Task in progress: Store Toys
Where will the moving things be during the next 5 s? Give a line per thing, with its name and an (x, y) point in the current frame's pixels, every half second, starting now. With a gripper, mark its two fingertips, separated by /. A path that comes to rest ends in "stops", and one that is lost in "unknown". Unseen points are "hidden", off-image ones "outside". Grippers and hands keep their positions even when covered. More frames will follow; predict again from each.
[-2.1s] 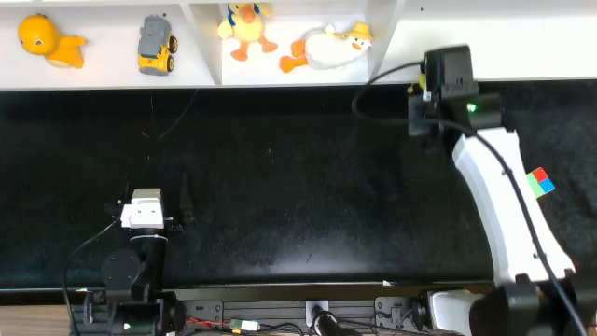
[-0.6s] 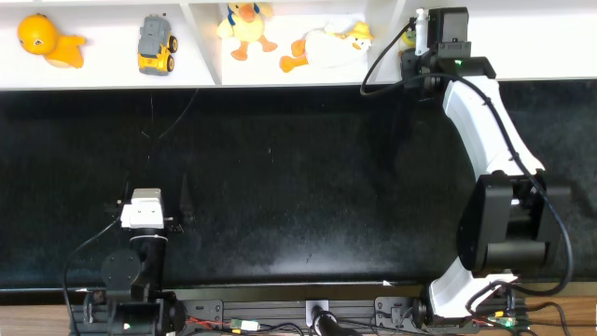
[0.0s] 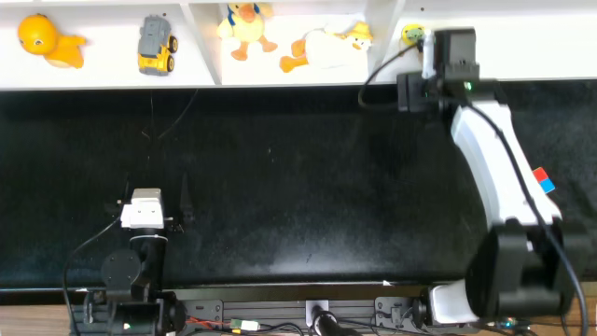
multicolored puzzle cube: (533, 185) (533, 185) (533, 185) hidden (533, 185) (533, 185) (533, 185) (533, 185) (533, 184) (533, 167) (538, 120)
robot's right gripper: (409, 90)/(451, 82) (422, 144)/(474, 139) (422, 141)/(475, 136) (457, 166)/(510, 166) (519, 212)/(574, 208) (528, 213)/(576, 205) (520, 200)/(566, 189) (518, 191)/(550, 182) (522, 188)/(544, 184) (523, 172)/(548, 168) (529, 121)/(556, 116)

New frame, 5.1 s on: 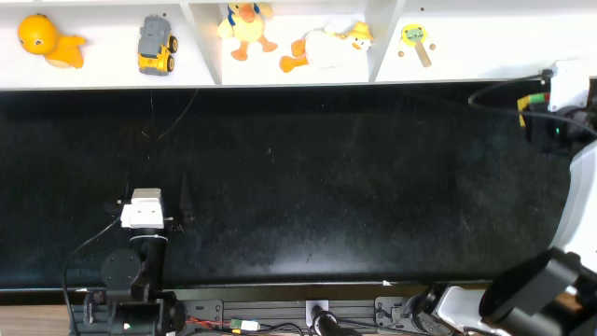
multicolored puzzle cube: (539, 109) (527, 78) (521, 60) (520, 50) stops
robot's right gripper: (527, 113)/(553, 108) (516, 80)/(541, 76) (509, 62)/(533, 58) (512, 50)/(537, 48) (500, 51)/(548, 50) (496, 67)/(548, 66) (427, 120)/(477, 111) (404, 150)/(453, 149) (412, 157)/(461, 160) (422, 160)/(473, 166) (426, 164)/(477, 169)

